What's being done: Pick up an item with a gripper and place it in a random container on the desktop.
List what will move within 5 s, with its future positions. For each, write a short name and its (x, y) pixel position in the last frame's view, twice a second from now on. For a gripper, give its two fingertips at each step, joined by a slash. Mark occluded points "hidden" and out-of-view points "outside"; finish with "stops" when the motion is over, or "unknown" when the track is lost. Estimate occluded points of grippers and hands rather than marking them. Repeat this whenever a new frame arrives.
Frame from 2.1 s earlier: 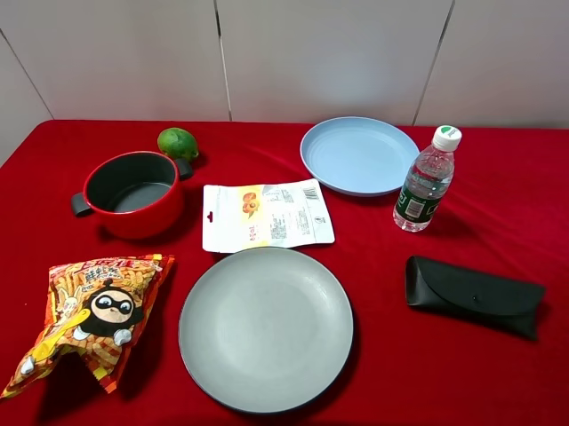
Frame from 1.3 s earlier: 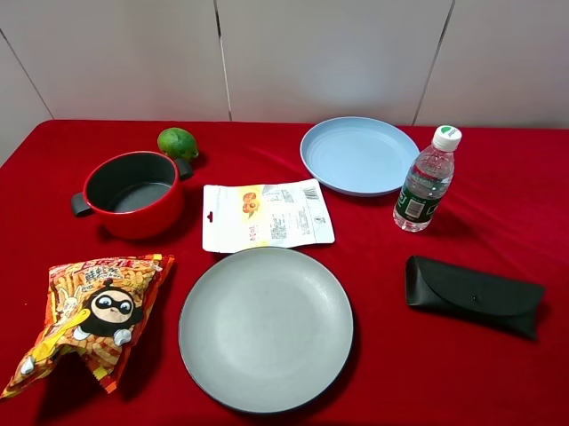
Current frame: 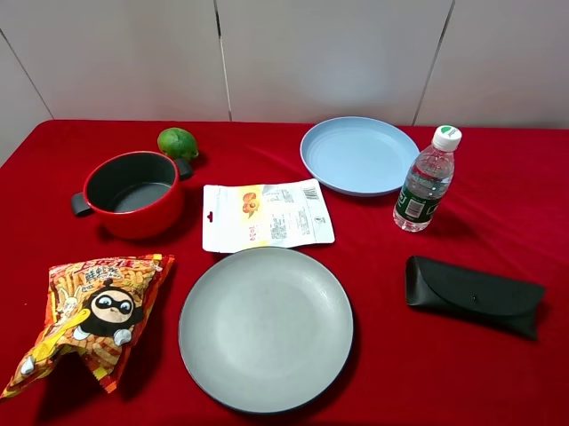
black robot gripper: outside outside outside outside (557, 236)/(567, 215) (503, 277)/(536, 249) (474, 282)/(505, 251) (454, 288)/(479, 252) (450, 297)/(471, 254) (456, 309)/(473, 259) (455, 319)/(471, 266)

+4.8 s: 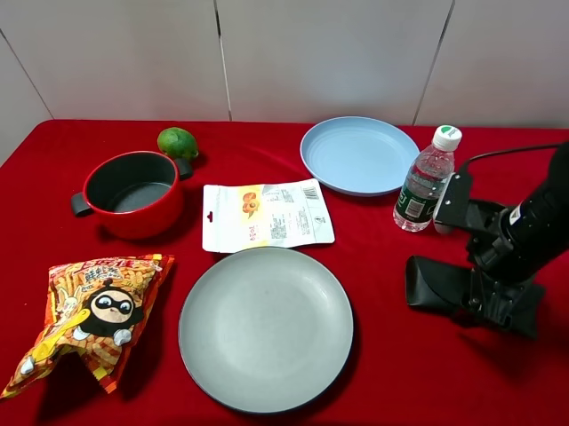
black leather glasses case: (474, 296) (474, 297) (474, 297) (474, 297) (475, 293) (479, 291) (491, 285) (494, 287) (468, 279) (434, 277) (375, 269)
black robot gripper: (455, 319)/(471, 265) (455, 319)/(470, 268) (454, 319)/(468, 270) (454, 318)/(467, 274) (455, 312)/(466, 279) (461, 309)/(470, 280) (473, 302)/(482, 275) (473, 303)/(485, 275) (441, 292)/(456, 265) (405, 287)/(424, 261) (342, 282)/(366, 256)

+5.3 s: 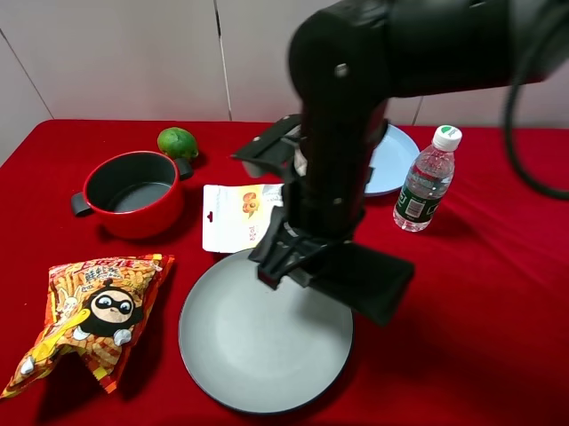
black leather glasses case: (337, 264) (282, 291) (267, 305) (270, 318) (271, 323) stops
black robot gripper: (301, 280)/(327, 253) (247, 302)/(272, 277) (234, 313)/(261, 288) (235, 324)/(276, 285) (232, 329)/(286, 279) (233, 308)/(292, 252) (253, 285)/(309, 226) (314, 299)/(369, 227) (404, 332)/(456, 239) (513, 390)/(539, 296) outside

